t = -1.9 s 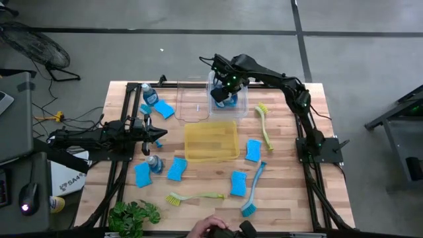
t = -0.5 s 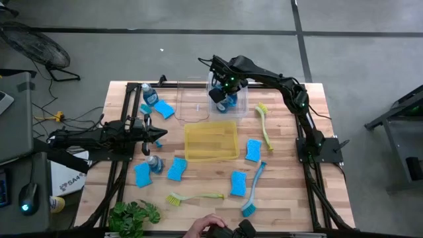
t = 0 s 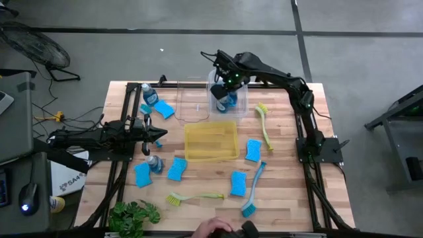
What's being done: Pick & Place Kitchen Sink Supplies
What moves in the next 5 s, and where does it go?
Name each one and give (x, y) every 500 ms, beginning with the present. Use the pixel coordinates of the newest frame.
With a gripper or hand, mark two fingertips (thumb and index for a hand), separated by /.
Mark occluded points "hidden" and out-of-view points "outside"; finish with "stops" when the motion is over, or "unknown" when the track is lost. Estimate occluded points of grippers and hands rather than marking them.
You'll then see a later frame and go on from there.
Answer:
yellow-green dish brush: (264, 124) (264, 124) (264, 124) (264, 124) (264, 124) (264, 124) (264, 124) (264, 124) (264, 123) (264, 122) (269, 116)
human hand: (211, 235)/(232, 229) (223, 237)/(242, 235) outside outside outside outside outside outside outside outside outside
robot's right gripper: (221, 96)/(228, 92) (227, 94)/(235, 90) (241, 97)/(249, 92) (259, 111)/(269, 108) (264, 134)/(273, 133) (266, 145)/(275, 143) (268, 148)/(275, 146) (269, 147)/(273, 146) (269, 146)/(272, 146) (268, 146)/(271, 145) (273, 143)/(275, 142)

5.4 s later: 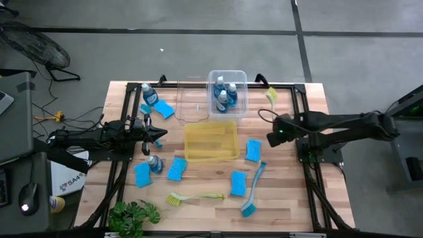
yellow-green dish brush: (274, 110) (270, 105) (251, 116) (231, 131) (218, 132) (212, 135) (207, 134) (208, 136) (208, 136) (208, 140) (208, 141)
robot's right gripper: (278, 138)/(279, 137) (272, 132)/(273, 131) (256, 136)/(257, 134) (251, 147)/(251, 145) (241, 148)/(241, 147) (235, 154)/(236, 152) (231, 152)/(231, 150) (231, 151)/(231, 149) (231, 151)/(232, 149) (231, 153)/(232, 147) (240, 153)/(246, 147)

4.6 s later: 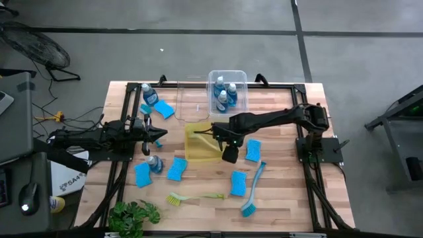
blue dish brush: (253, 191) (253, 191) (253, 191) (253, 191) (253, 191) (253, 191) (253, 191) (249, 190) (243, 186) (246, 182) (247, 175)
yellow-green dish brush: (193, 197) (193, 197) (193, 197) (193, 197) (193, 197) (193, 197) (193, 197) (193, 197) (192, 195) (190, 187) (190, 185)
robot's right gripper: (230, 152)/(232, 146) (245, 155)/(252, 150) (263, 170)/(270, 165) (271, 173)/(270, 165) (268, 174)/(263, 167) (263, 174)/(257, 167) (262, 172)/(258, 167) (261, 172)/(259, 170) (262, 173)/(261, 171) (270, 176)/(269, 173) (271, 172)/(270, 170)

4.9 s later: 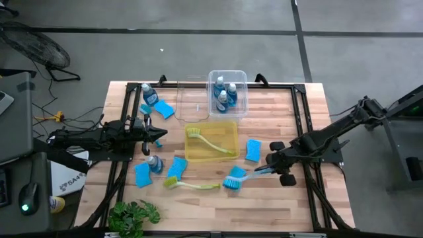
blue dish brush: (248, 177) (241, 167) (235, 157) (218, 141) (206, 138) (207, 141) stops
robot's right gripper: (271, 173)/(271, 170) (270, 171)/(269, 169) (261, 163)/(261, 161) (238, 154)/(239, 152) (225, 151)/(227, 149) (228, 152)/(230, 150) (227, 153)/(231, 147) (239, 152)/(246, 146) (257, 155)/(262, 150) (256, 158)/(262, 156) (254, 159)/(261, 158)

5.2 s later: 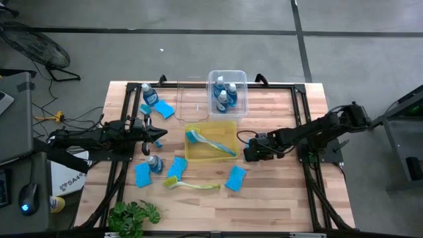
blue sponge: (253, 150) (253, 150) (254, 150) (255, 147) (252, 133) (250, 123) (248, 120) (247, 115) (240, 103) (223, 105) (216, 107)
robot's left gripper: (168, 133)/(168, 133) (168, 133)/(168, 133) (168, 133)/(168, 133) (168, 133)/(168, 133) (167, 130)/(167, 130) (167, 126)/(167, 126) (161, 116)/(161, 117) (161, 107)/(161, 113) (182, 101)/(184, 109) (202, 100)/(206, 107) (207, 99)/(211, 106)
robot's right gripper: (252, 160)/(258, 159) (256, 160)/(259, 160) (259, 159)/(259, 159) (260, 155)/(260, 155) (253, 139)/(253, 139) (249, 130)/(249, 130) (246, 127)/(246, 127) (243, 122)/(243, 122) (241, 107)/(241, 107) (227, 110)/(227, 110) (222, 109)/(222, 109)

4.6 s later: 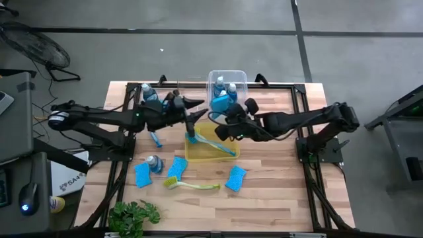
blue sponge: (219, 106) (215, 107) (213, 108) (212, 110) (207, 106) (197, 99) (187, 93) (188, 96) (195, 100) (199, 103) (200, 104)
robot's left gripper: (205, 101)/(209, 109) (207, 98)/(211, 106) (208, 99)/(212, 106) (211, 105)/(211, 105) (208, 103)/(208, 103) (195, 88)/(195, 88) (183, 82)/(183, 82) (186, 88)/(186, 88) (193, 91)/(193, 91) (198, 95)/(198, 95) (198, 96)/(201, 95)
robot's right gripper: (224, 110)/(224, 110) (221, 110)/(221, 110) (218, 112)/(218, 112) (217, 114)/(217, 114) (225, 126)/(229, 120) (249, 122)/(255, 115) (254, 123)/(261, 115) (257, 125)/(264, 118) stops

